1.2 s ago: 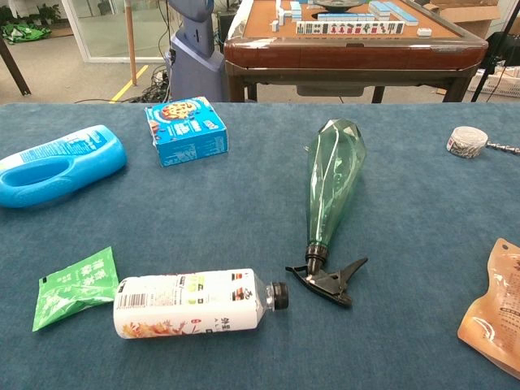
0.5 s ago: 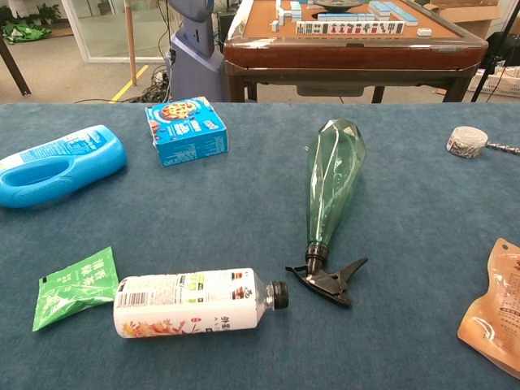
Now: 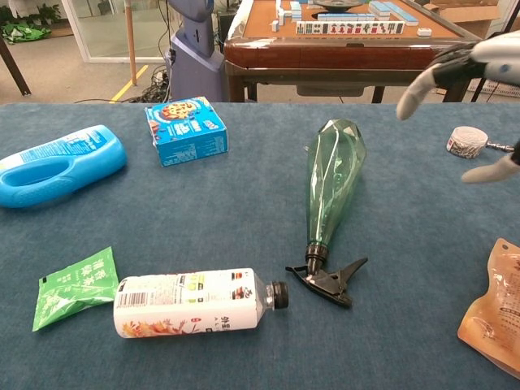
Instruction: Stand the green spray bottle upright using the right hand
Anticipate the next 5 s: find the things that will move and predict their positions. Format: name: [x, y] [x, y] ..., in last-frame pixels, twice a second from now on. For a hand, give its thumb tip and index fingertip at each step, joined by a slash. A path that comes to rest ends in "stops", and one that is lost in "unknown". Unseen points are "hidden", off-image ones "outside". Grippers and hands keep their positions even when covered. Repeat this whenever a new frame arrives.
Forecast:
green spray bottle: [329, 202] [329, 202] [329, 202] [325, 199] [323, 177] [350, 118] [380, 111] [369, 126] [370, 131] [369, 131] [366, 129]
right robot hand: [464, 178]/[401, 116] [381, 210]/[323, 168] [346, 228]/[290, 198] [332, 233]/[290, 214] [318, 201]/[292, 184] [340, 117]/[322, 71] [387, 77]/[379, 55] [381, 91]/[367, 72] [382, 114]/[362, 77] [390, 123]/[375, 65] [444, 104]/[421, 61]

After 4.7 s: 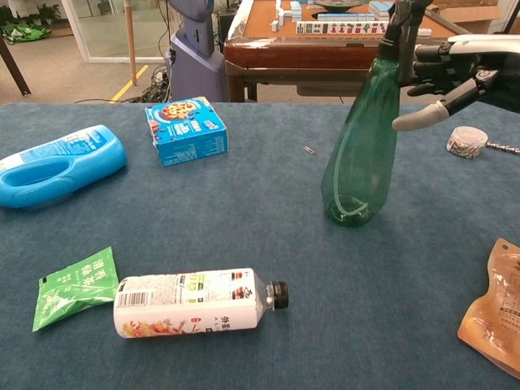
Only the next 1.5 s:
right robot hand: [394, 125]/[382, 58] [478, 90]/[448, 63] outside outside

